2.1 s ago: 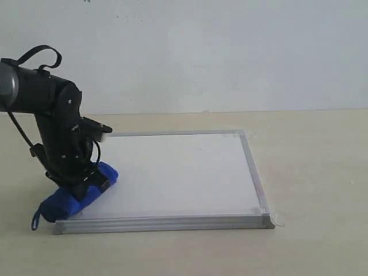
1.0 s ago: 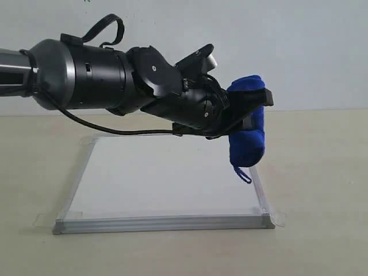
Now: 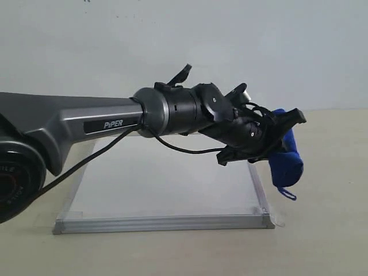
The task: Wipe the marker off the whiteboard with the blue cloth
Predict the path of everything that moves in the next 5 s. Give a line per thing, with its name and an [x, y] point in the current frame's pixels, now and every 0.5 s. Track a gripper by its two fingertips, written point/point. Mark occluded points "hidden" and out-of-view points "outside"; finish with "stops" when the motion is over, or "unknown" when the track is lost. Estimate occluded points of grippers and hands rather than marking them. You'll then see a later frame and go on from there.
rolled blue cloth: [284, 148] [267, 163] [273, 178] [272, 176] [271, 174] [274, 178] [278, 184] stops
robot's left gripper: [284, 155]/[295, 149] [264, 168]/[276, 163] [270, 182]/[281, 177] [270, 180]/[281, 174] [268, 179]/[279, 174] [266, 185]/[288, 174] [267, 173]/[290, 159] [281, 130]/[284, 129] [251, 122]/[253, 122] [293, 170]/[295, 170] [285, 187]/[287, 187]

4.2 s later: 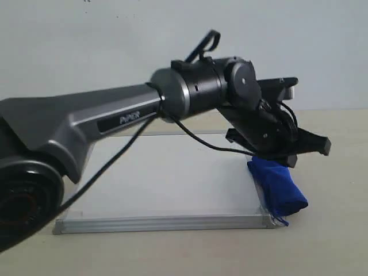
robot's left gripper: [293, 158]/[295, 158] [288, 181]/[291, 181] [293, 150]/[295, 150] [260, 130]/[262, 131] [218, 183]/[221, 185] [142, 142]/[144, 144] [69, 85]/[71, 87] outside outside outside outside

